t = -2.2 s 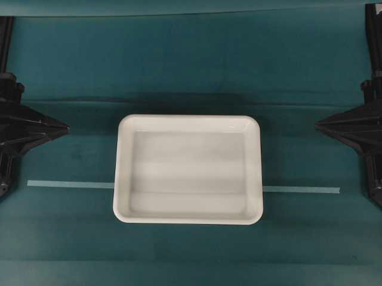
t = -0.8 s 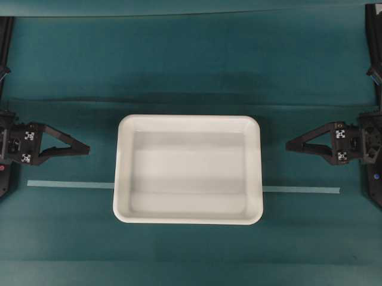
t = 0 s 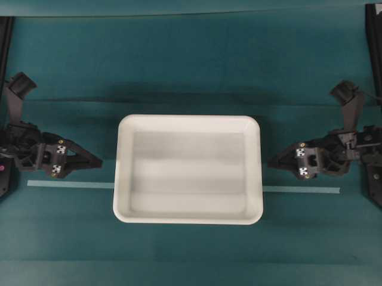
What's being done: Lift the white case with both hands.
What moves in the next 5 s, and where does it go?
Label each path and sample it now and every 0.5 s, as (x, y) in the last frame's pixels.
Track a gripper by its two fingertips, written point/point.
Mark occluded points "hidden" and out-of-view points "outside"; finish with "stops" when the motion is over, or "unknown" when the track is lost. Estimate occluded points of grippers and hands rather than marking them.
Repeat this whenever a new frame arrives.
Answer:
white rectangular case: (189, 169) (189, 169) (189, 169) (188, 169) (188, 169) (188, 170) (187, 162) (186, 154) (189, 147) (192, 142) (196, 135)
robot's left gripper: (95, 156)/(108, 162) (105, 157)/(119, 163) (112, 159)/(128, 165) (115, 157)/(132, 163) (120, 158)/(128, 161) (121, 160)/(123, 161) (121, 156)/(124, 156) (114, 147)/(116, 147) (111, 135)/(112, 134) (114, 128)/(115, 127) (113, 117)/(114, 116)
robot's right gripper: (264, 163)/(280, 158) (264, 162)/(278, 162) (254, 160)/(270, 161) (244, 160)/(261, 163) (248, 161)/(255, 163) (251, 166)/(255, 167) (251, 163)/(255, 165) (258, 146)/(261, 147) (267, 140)/(270, 143) (274, 133)/(276, 136) (293, 118)/(293, 122)

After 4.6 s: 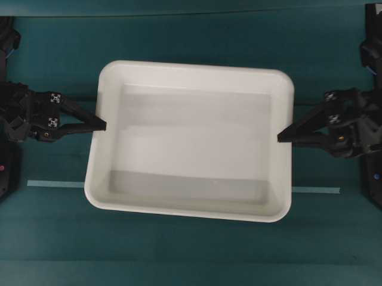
white rectangular case: (192, 141) (197, 133) (197, 131) (196, 137) (193, 148) (192, 159) (192, 167) (191, 170) stops
robot's left gripper: (113, 126)/(115, 126) (113, 114)/(114, 113) (112, 112)/(113, 111) (115, 124)/(117, 123) (119, 144)/(121, 143) (119, 150)/(121, 150) (119, 162)/(122, 162) (117, 166)/(120, 166) (120, 165)/(123, 165) (120, 165)/(124, 165) (109, 169)/(137, 170)
robot's right gripper: (277, 129)/(279, 132) (293, 121)/(294, 125) (294, 121)/(294, 125) (285, 125)/(287, 128) (265, 145)/(269, 146) (263, 151)/(268, 152) (260, 161)/(265, 162) (259, 166)/(264, 166) (259, 168)/(264, 168) (253, 166)/(272, 168) (245, 165)/(272, 167)

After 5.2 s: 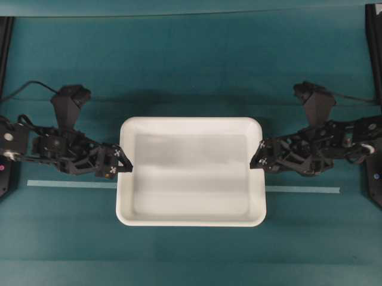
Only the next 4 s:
robot's left gripper: (113, 165)/(139, 168) (100, 153)/(122, 160) (94, 144)/(108, 152) (87, 128)/(91, 150) (77, 110)/(72, 147) (41, 87)/(25, 135) (31, 81)/(15, 134) (31, 80)/(15, 134) (29, 82)/(13, 135)
robot's right gripper: (246, 163)/(272, 165) (251, 153)/(273, 155) (260, 147)/(275, 142) (275, 136)/(281, 121) (301, 133)/(299, 104) (337, 130)/(331, 80) (341, 130)/(335, 79) stops

